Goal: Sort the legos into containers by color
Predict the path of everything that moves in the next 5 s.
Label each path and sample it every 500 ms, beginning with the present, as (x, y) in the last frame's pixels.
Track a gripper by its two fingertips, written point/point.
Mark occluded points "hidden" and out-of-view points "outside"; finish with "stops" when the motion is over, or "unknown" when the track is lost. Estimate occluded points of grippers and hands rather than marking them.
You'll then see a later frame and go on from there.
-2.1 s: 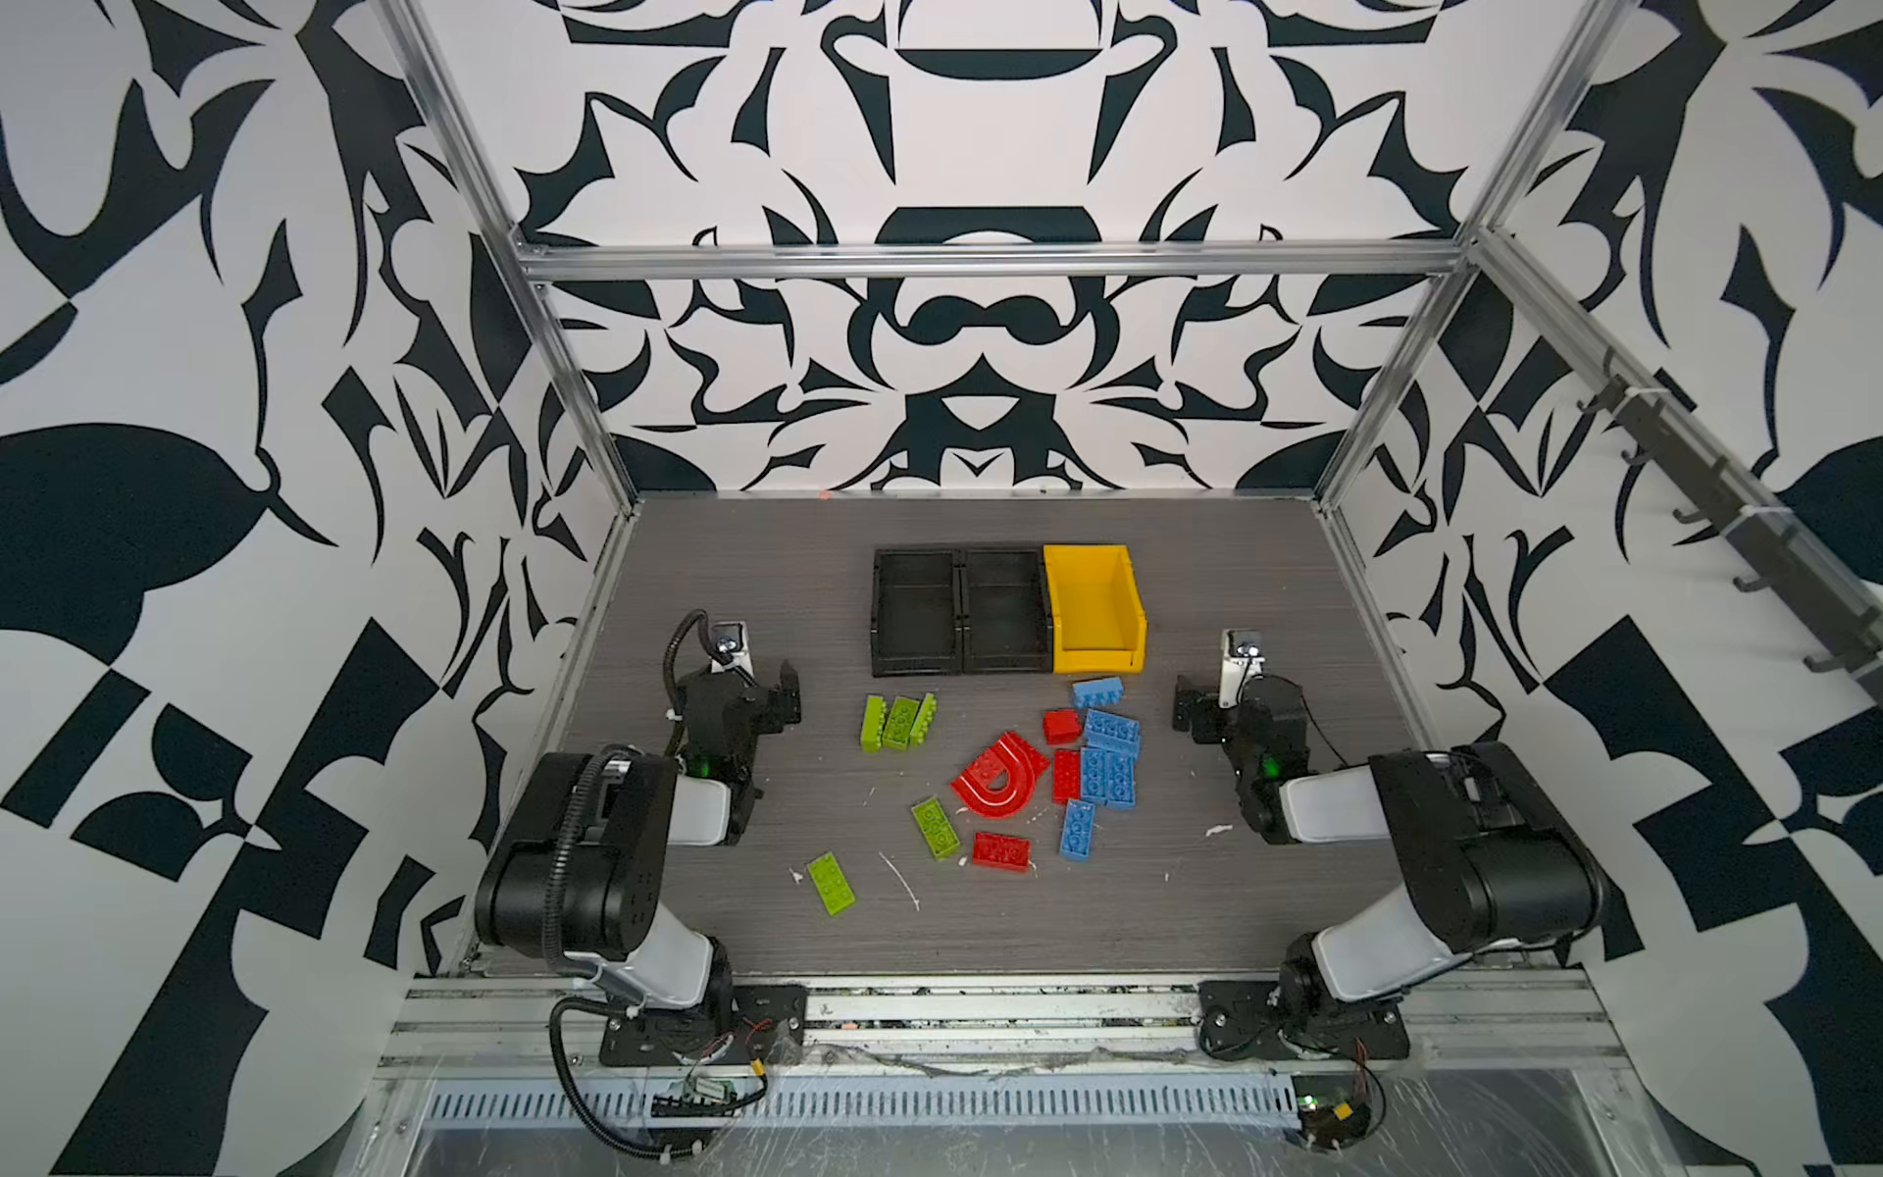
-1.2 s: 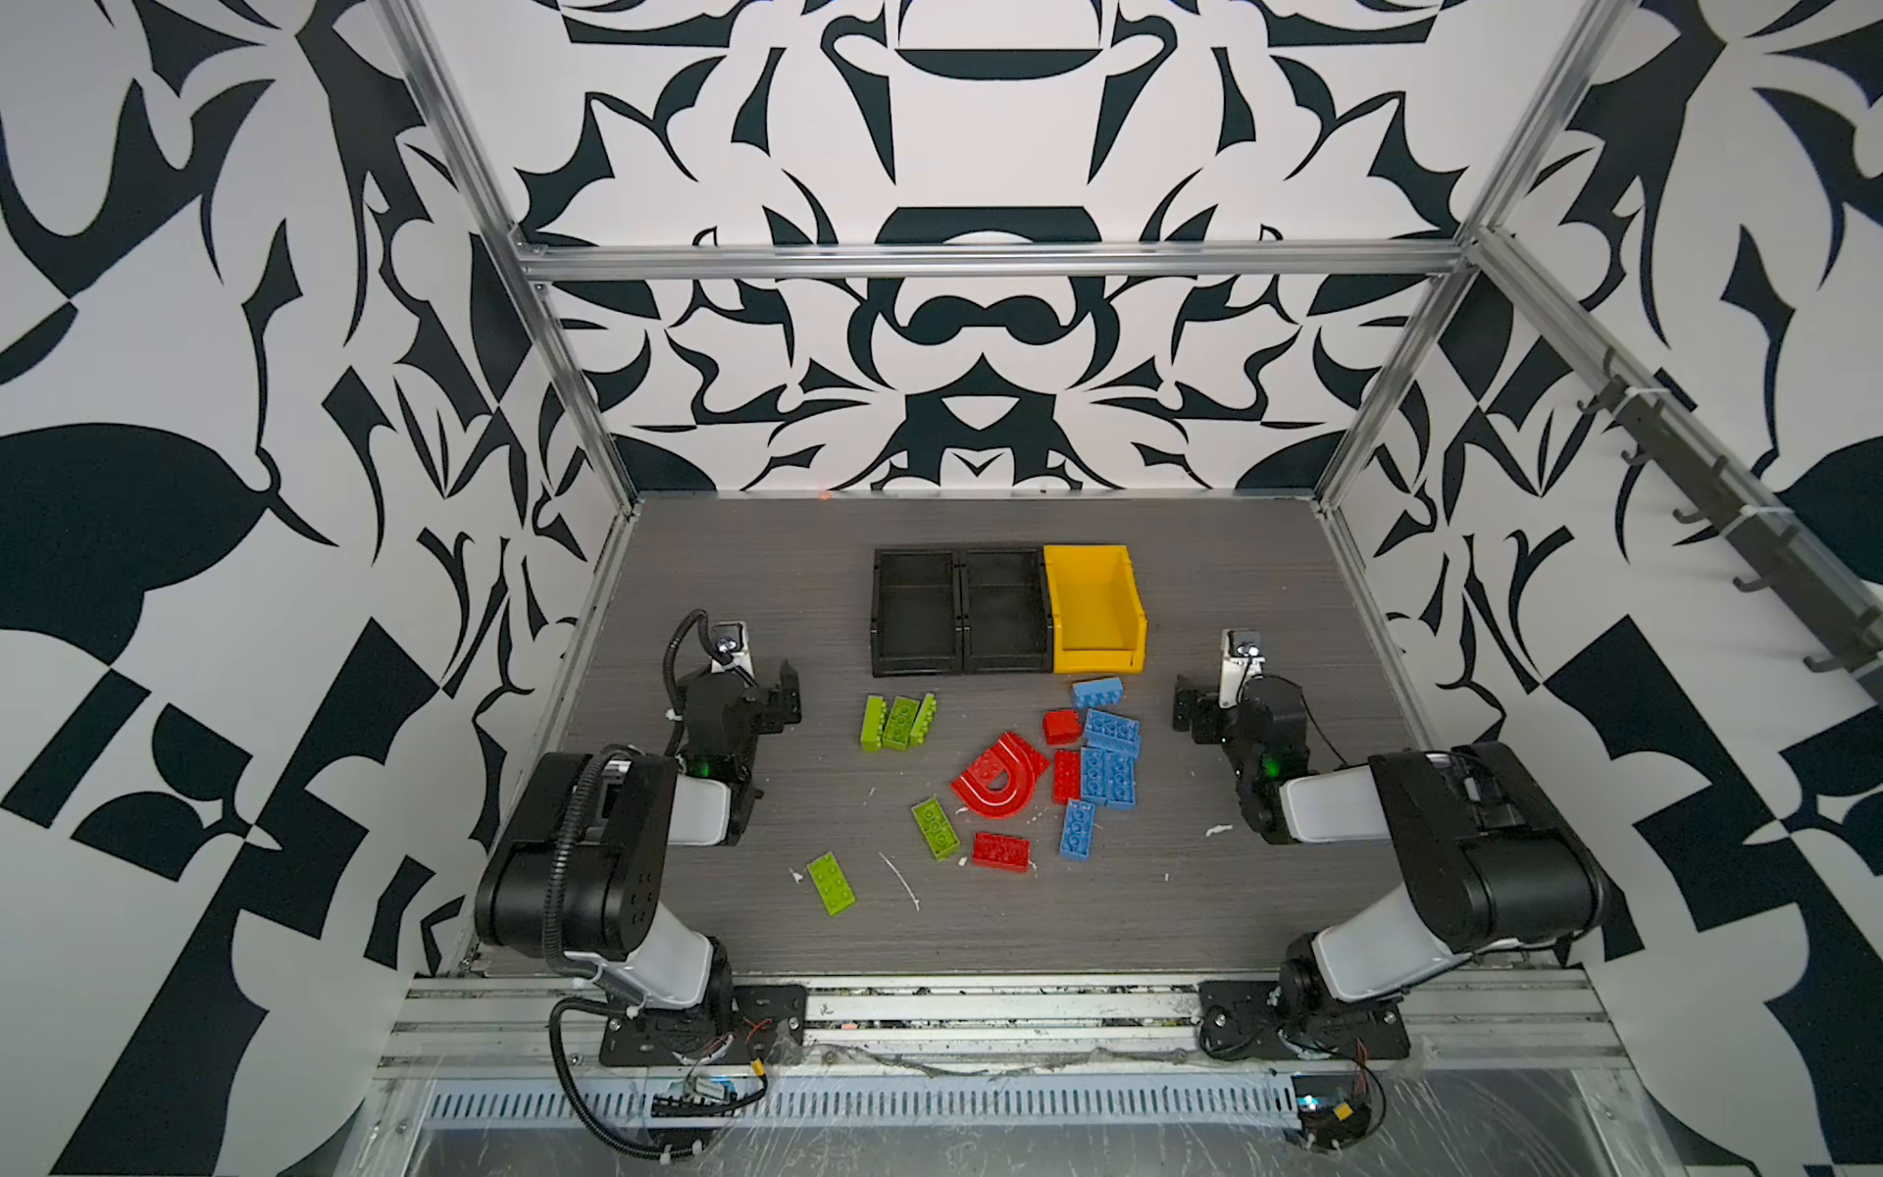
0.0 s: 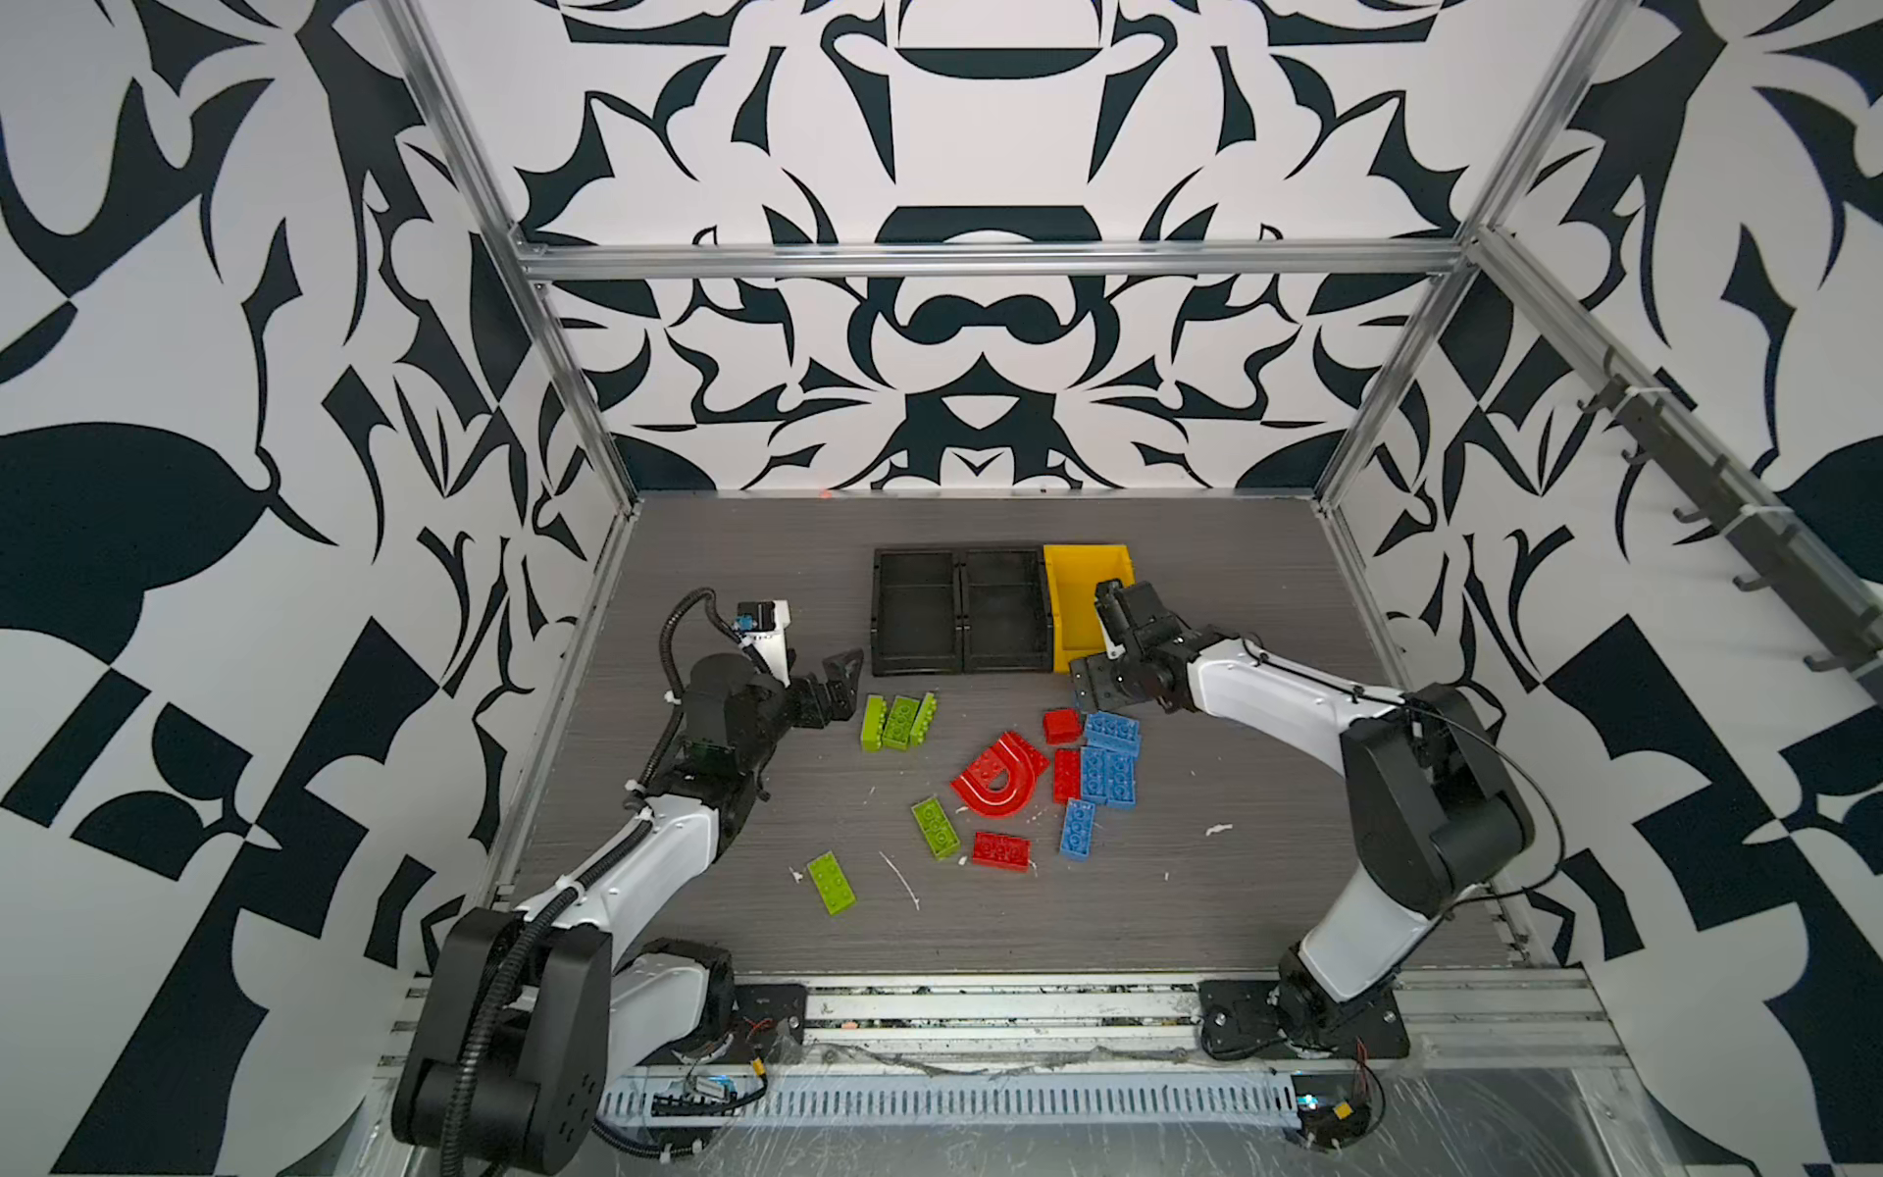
blue lego brick: (1097, 691) (1097, 691) (1097, 690) hidden hidden hidden hidden hidden hidden (1100, 636) (1100, 636)
right gripper: (1080, 703)/(1100, 680) (1078, 705)/(1094, 682) (1080, 703)/(1092, 681) (1086, 674)/(1093, 651) (1088, 657)/(1095, 632) (1087, 660)/(1095, 631) (1086, 662)/(1095, 630) (1087, 682)/(1099, 652) (1089, 708)/(1105, 681) (1091, 733)/(1111, 709) (1096, 736)/(1116, 715)

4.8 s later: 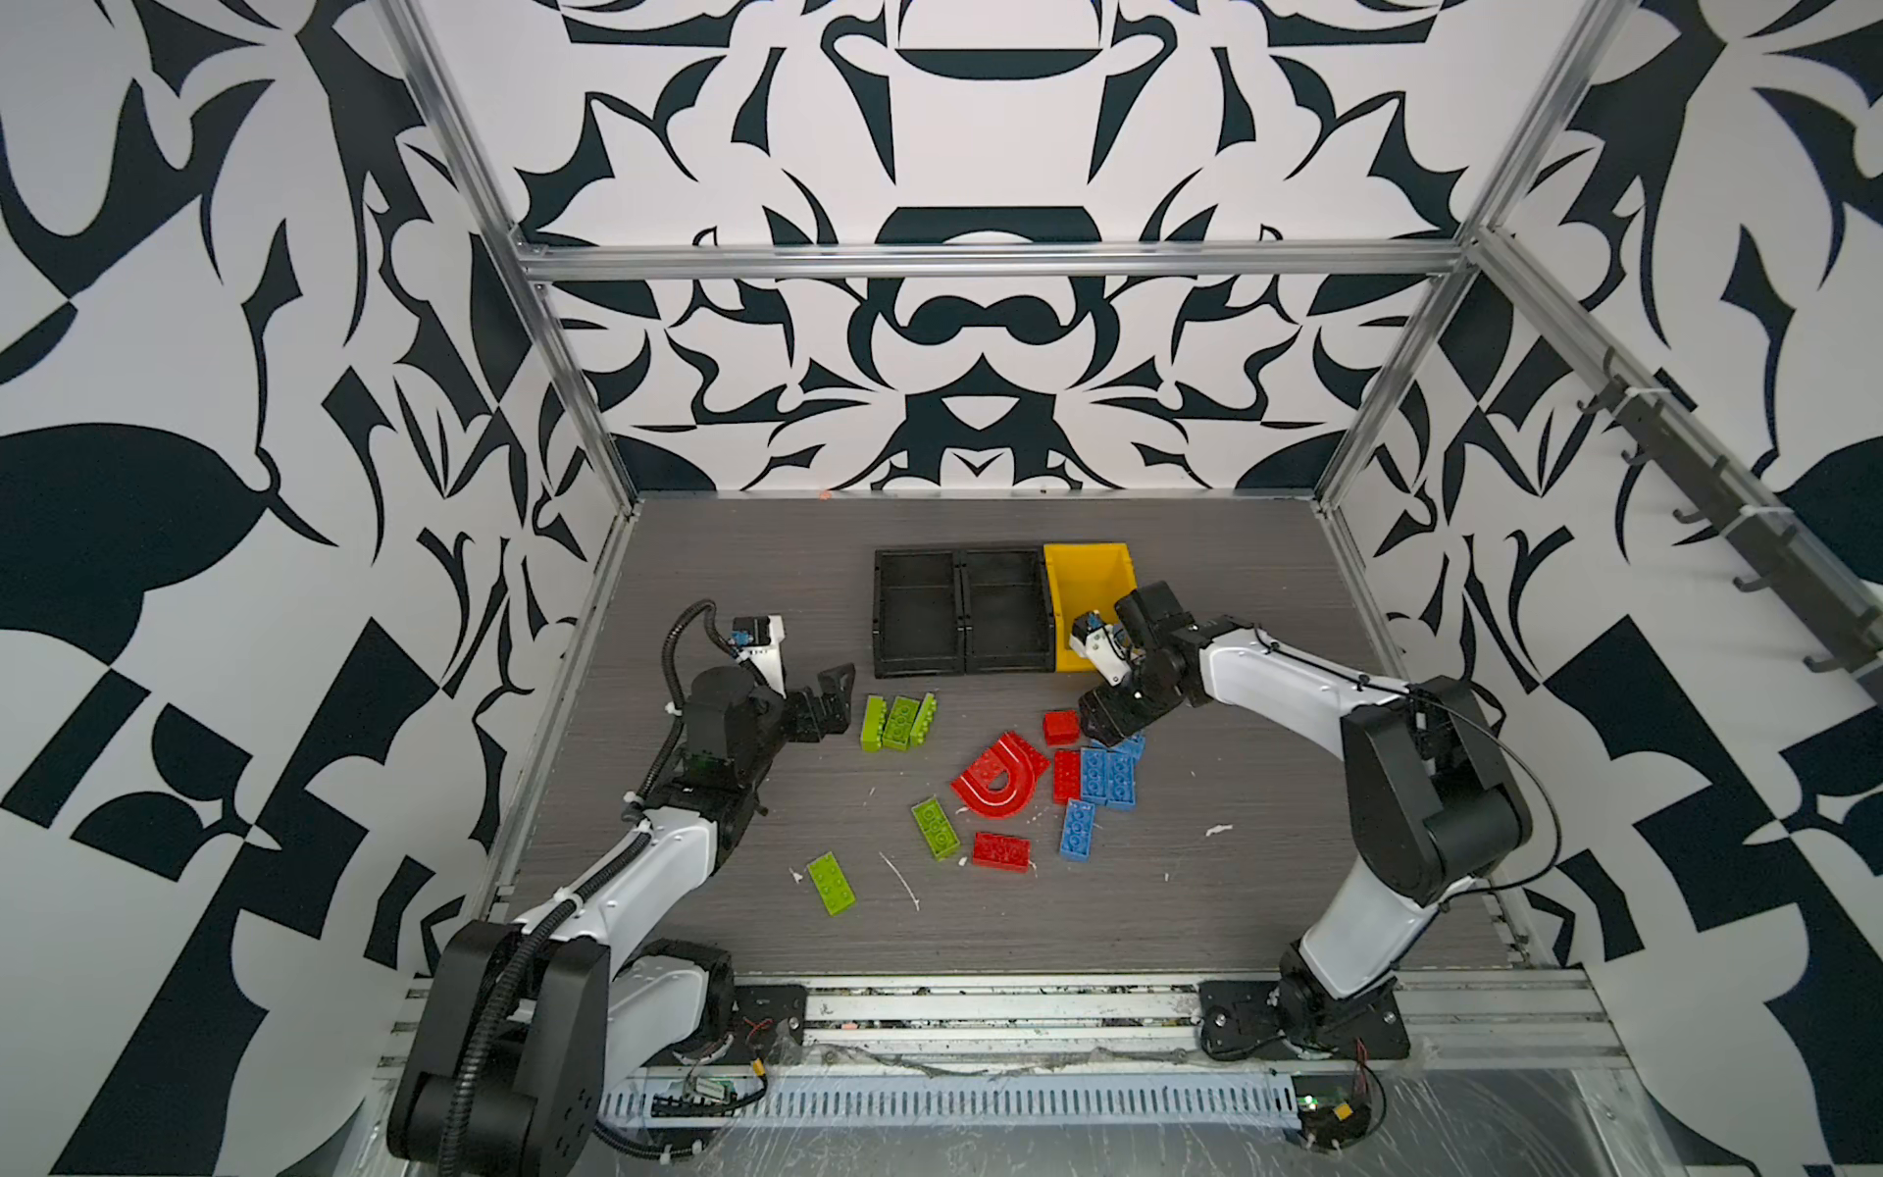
blue lego brick: (1112, 727) (1121, 730) (1124, 718) (1121, 656) (1103, 618) (1089, 612) stops
right gripper: (1092, 739)/(1112, 715) (1103, 733)/(1121, 715) (1106, 718)/(1127, 703) (1106, 650)/(1127, 639) (1089, 615)/(1112, 603) (1077, 609)/(1103, 594) (1108, 702)/(1126, 674) (1121, 753)/(1134, 722) (1116, 761)/(1130, 734) (1115, 744)/(1132, 723) (1136, 738)/(1151, 716)

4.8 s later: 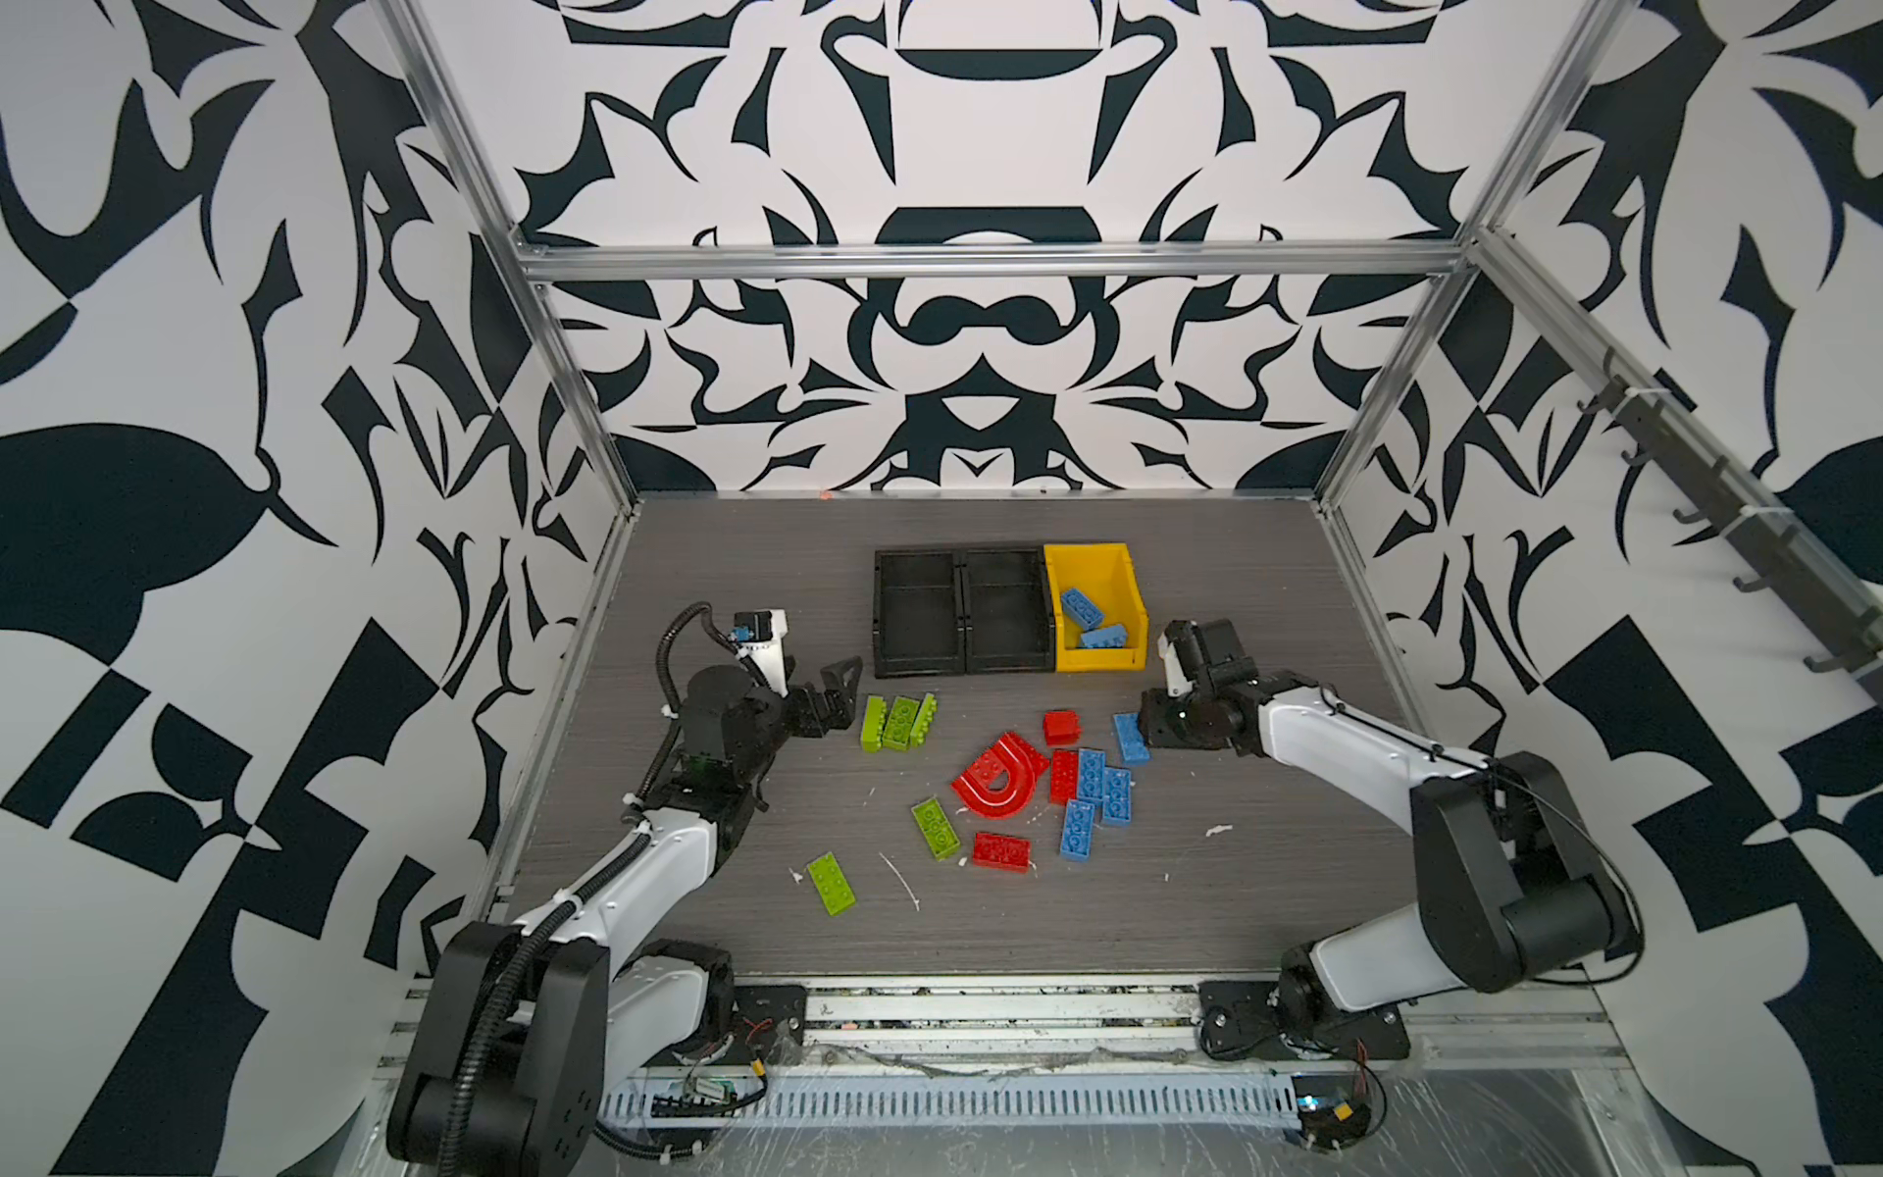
blue lego brick: (1130, 736) (1130, 737) (1130, 738) (1131, 732) (1120, 681) (1097, 633) (1079, 624) stops
right gripper: (1141, 736)/(1153, 712) (1129, 741)/(1148, 722) (1118, 744)/(1144, 731) (1120, 741)/(1143, 730) (1108, 692)/(1132, 678) (1086, 643)/(1110, 630) (1073, 634)/(1099, 619) (1100, 664)/(1120, 637) (1123, 777)/(1141, 747) (1114, 806)/(1135, 781) (1106, 812)/(1131, 795)

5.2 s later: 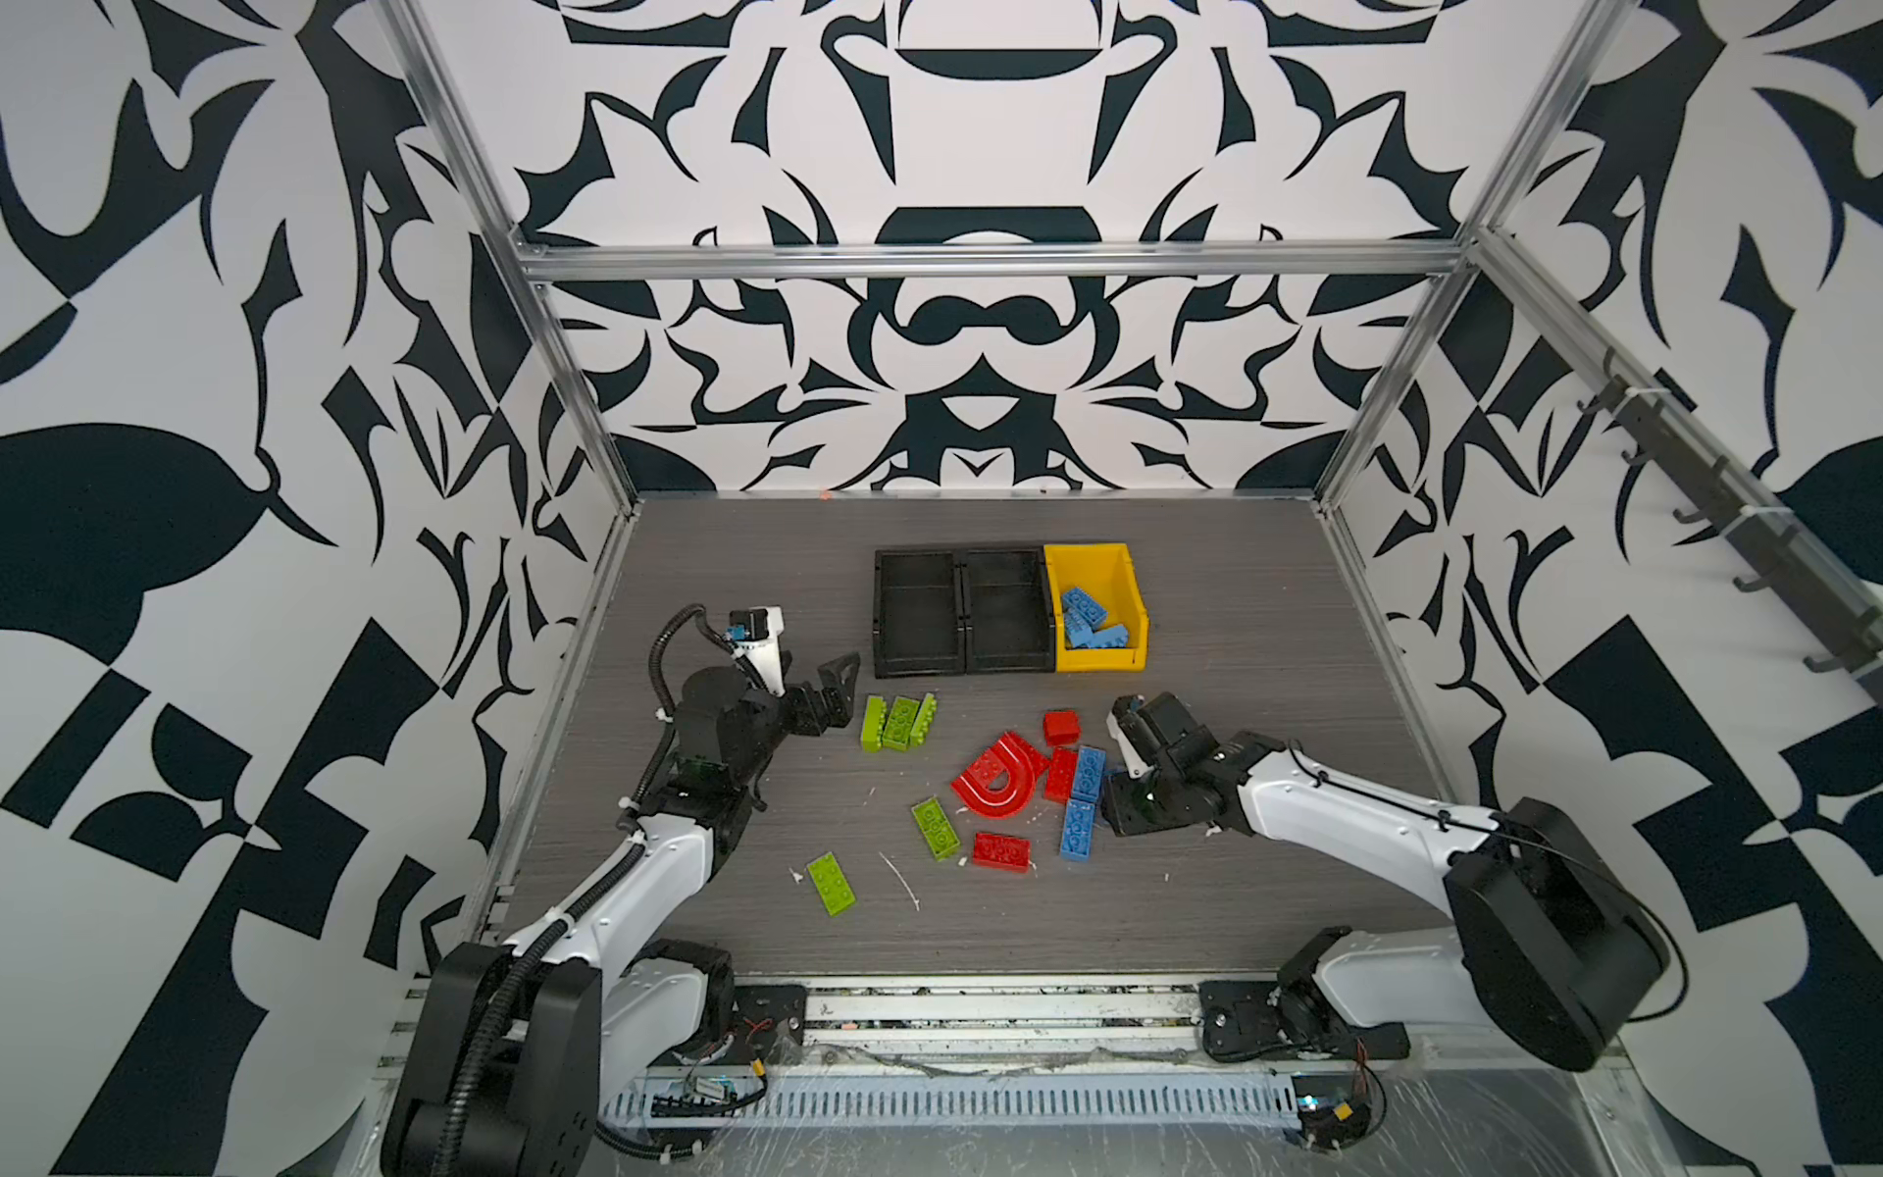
blue lego brick: (1115, 794) (1121, 794) (1124, 786) (1124, 688) (1113, 616) (1100, 606) stops
right gripper: (1103, 812)/(1130, 797) (1112, 812)/(1136, 797) (1115, 803)/(1139, 789) (1117, 710)/(1139, 696) (1104, 636)/(1128, 621) (1091, 618)/(1115, 602) (1088, 632)/(1114, 608) (1084, 741)/(1106, 713) (1079, 797)/(1101, 771) (1068, 822)/(1096, 808) (1056, 832)/(1085, 822)

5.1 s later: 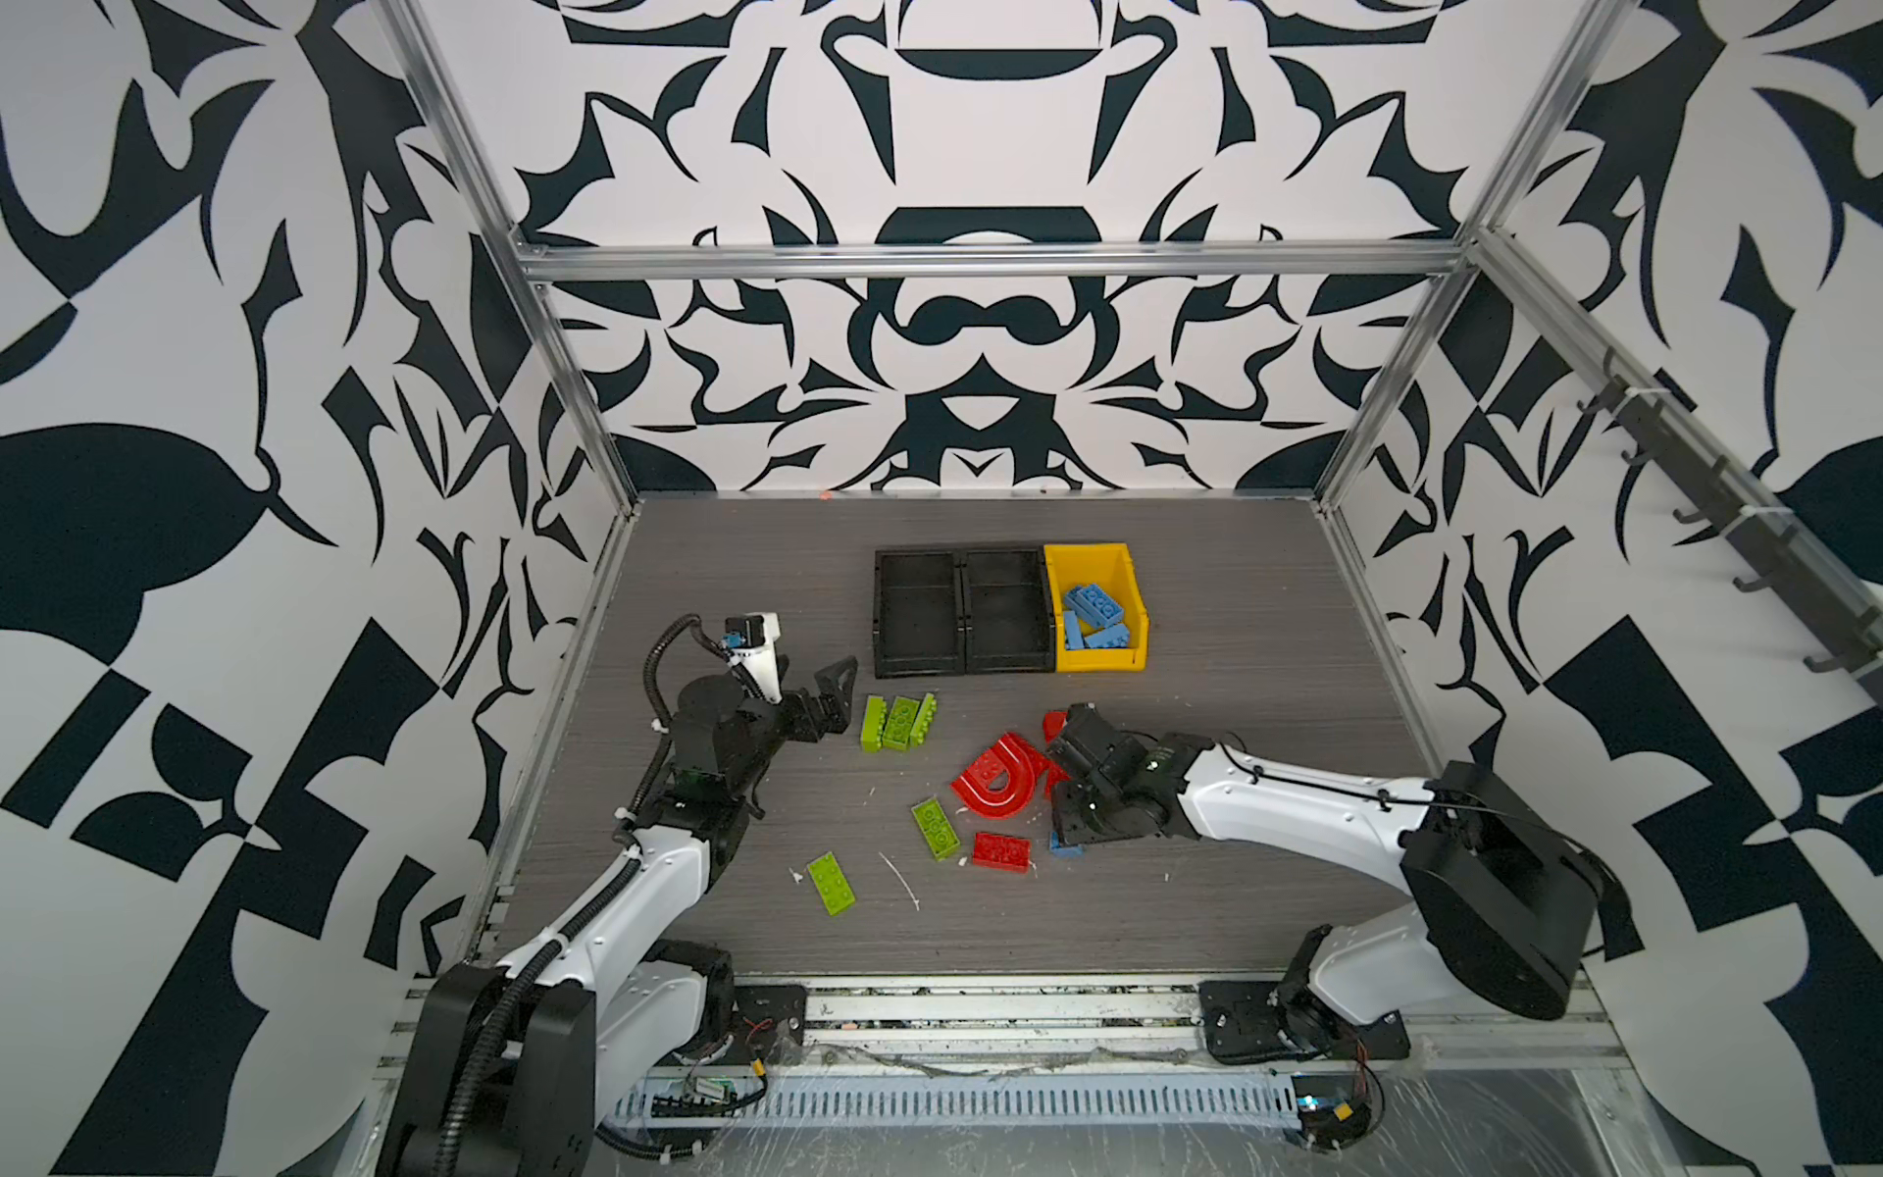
blue lego brick: (1065, 830) (1074, 833) (1079, 825) (1090, 774) (1111, 673) (1103, 630) (1091, 607) stops
right gripper: (1053, 833)/(1083, 824) (1059, 836)/(1089, 827) (1065, 830)/(1093, 821) (1079, 789)/(1105, 777) (1102, 688)/(1126, 674) (1093, 640)/(1118, 625) (1082, 616)/(1108, 600) (1094, 636)/(1114, 611) (1095, 706)/(1112, 679) (1085, 759)/(1106, 733) (1079, 770)/(1102, 746)

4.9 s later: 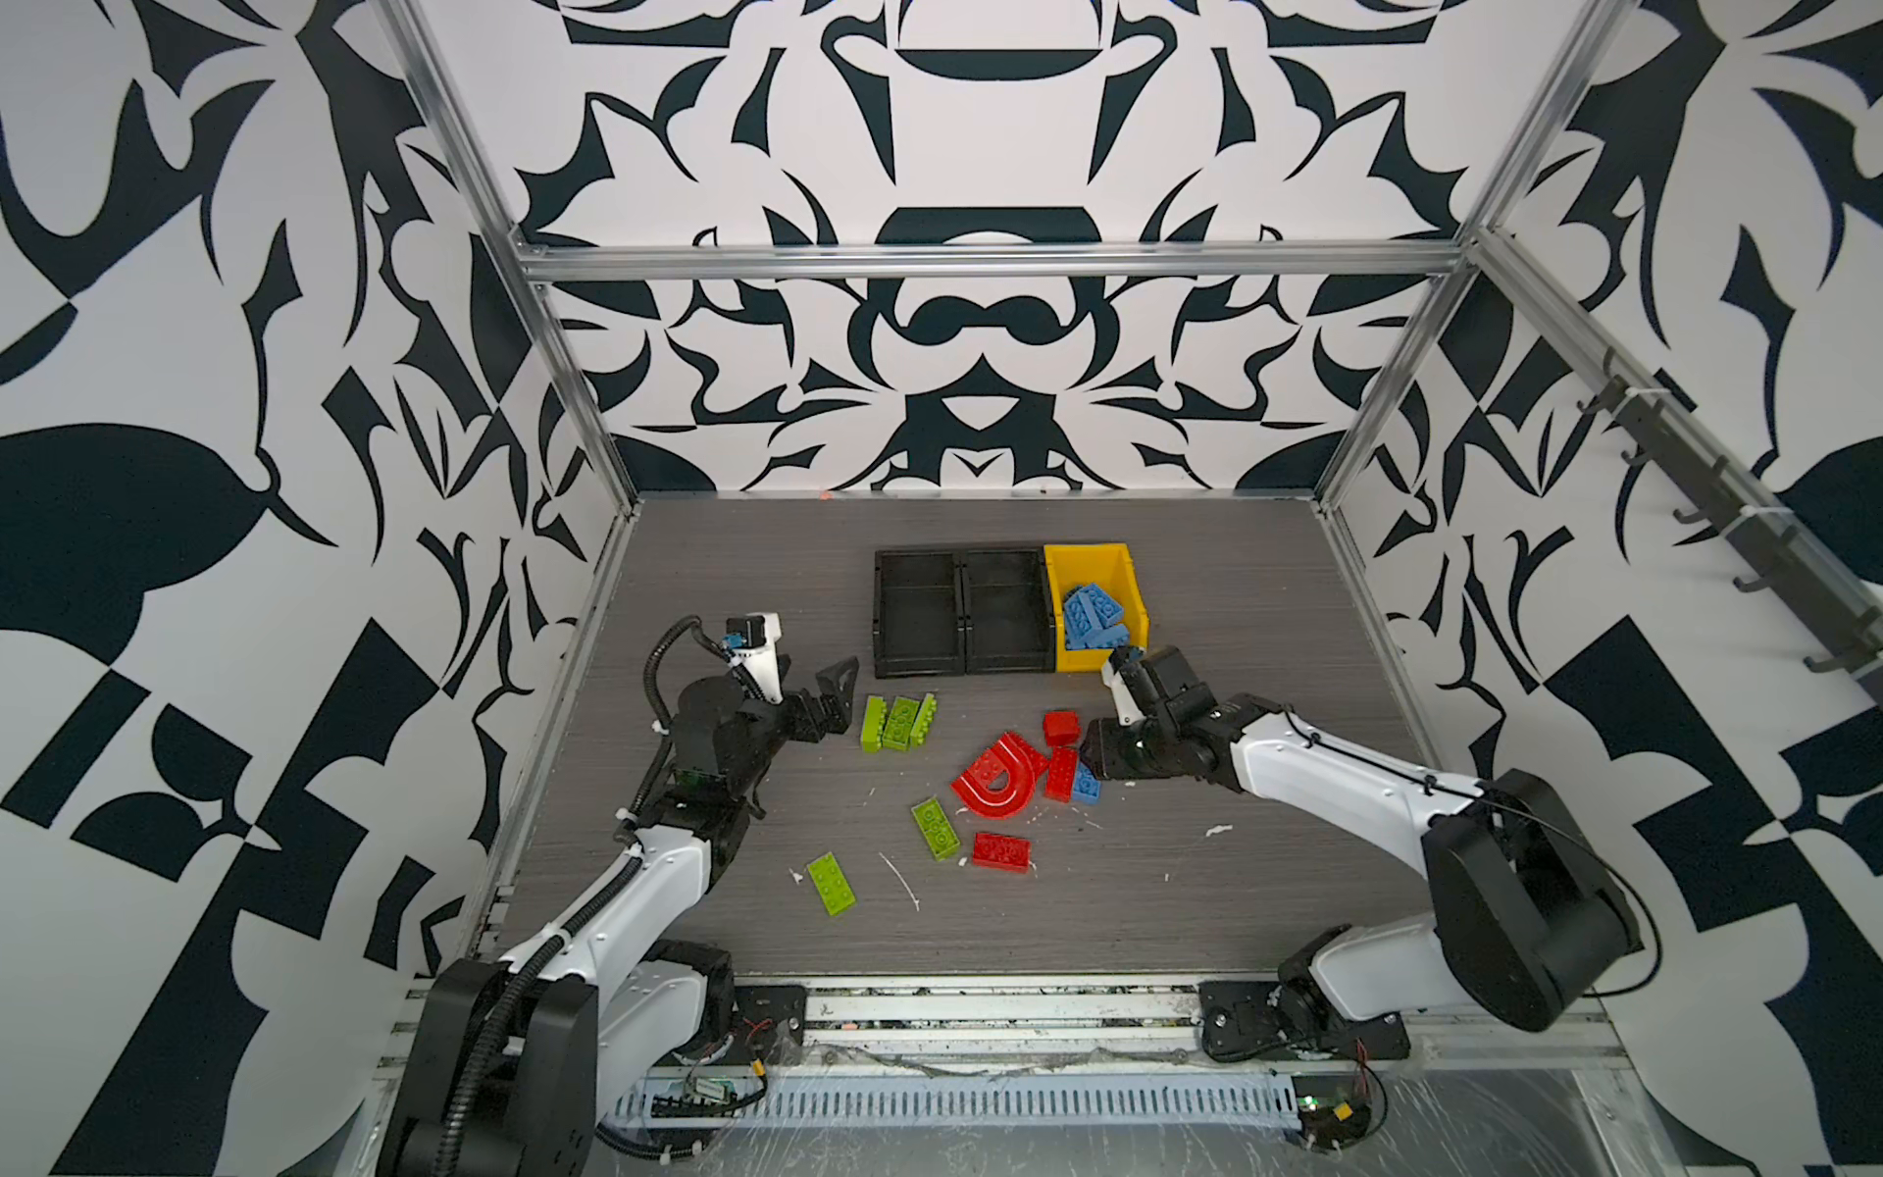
blue lego brick: (1089, 774) (1087, 772) (1089, 771) (1092, 771) (1092, 771) hidden (1124, 721) (1134, 662) (1112, 600) stops
right gripper: (1080, 768)/(1103, 744) (1078, 776)/(1099, 753) (1086, 780)/(1103, 756) (1094, 780)/(1110, 756) (1084, 780)/(1108, 765) (1082, 780)/(1106, 768) (1102, 749)/(1125, 738) (1125, 673)/(1145, 661) (1100, 609)/(1121, 594) stops

